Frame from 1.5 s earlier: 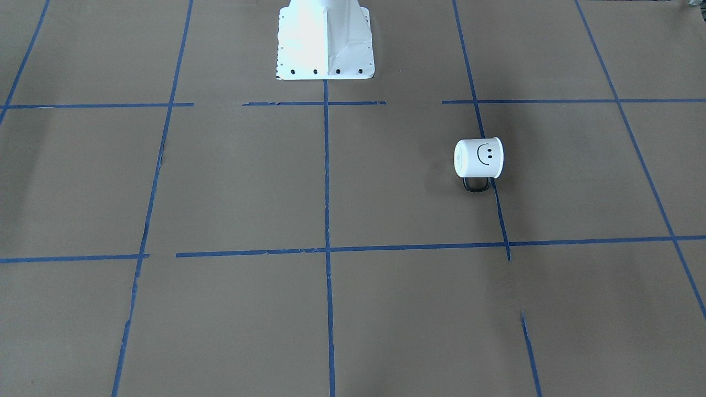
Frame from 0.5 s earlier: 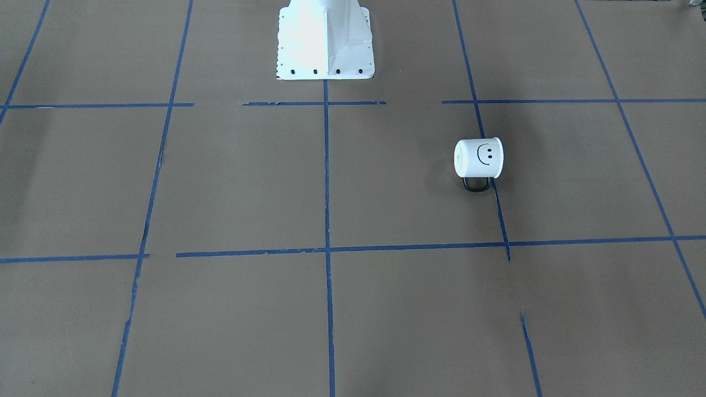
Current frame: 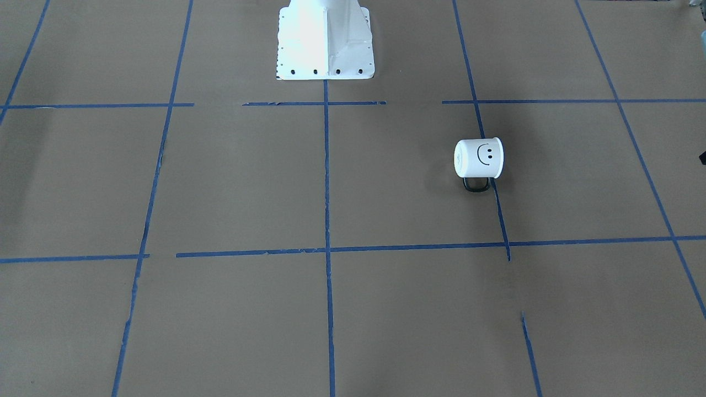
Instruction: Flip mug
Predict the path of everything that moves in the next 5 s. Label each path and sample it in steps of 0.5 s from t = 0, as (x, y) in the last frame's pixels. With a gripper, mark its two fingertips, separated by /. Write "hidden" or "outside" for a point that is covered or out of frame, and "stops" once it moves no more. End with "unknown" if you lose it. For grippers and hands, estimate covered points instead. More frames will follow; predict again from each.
white smiley mug with black handle: (479, 160) (479, 160) (479, 160) (479, 160) (479, 160) (479, 160) (473, 156) (451, 152) (419, 148) (390, 144) (362, 140)
robot's left gripper: outside/(701, 161) (657, 177)/(622, 175) (573, 164)/(547, 159) (527, 154)/(509, 139) (507, 158)/(492, 138) (487, 156)/(473, 136) (473, 146)/(464, 133) (448, 132)/(447, 130) (415, 132)/(414, 131) (373, 134)/(371, 133) (340, 131)/(337, 131)

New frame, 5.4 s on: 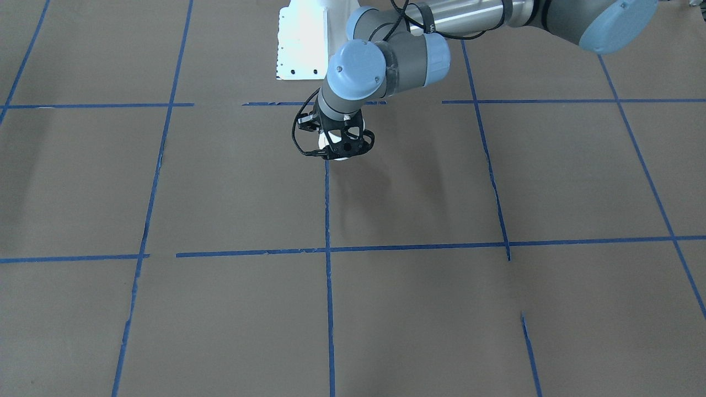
white smiley mug with black handle: (340, 137) (335, 142) (331, 147) stops
robot's left gripper: (326, 128)/(323, 128) (317, 134)/(314, 135) (315, 138)/(311, 138) (326, 137)/(300, 140) (358, 130)/(318, 131) (465, 169)/(424, 166) (623, 192)/(577, 182) outside/(703, 153) outside stops

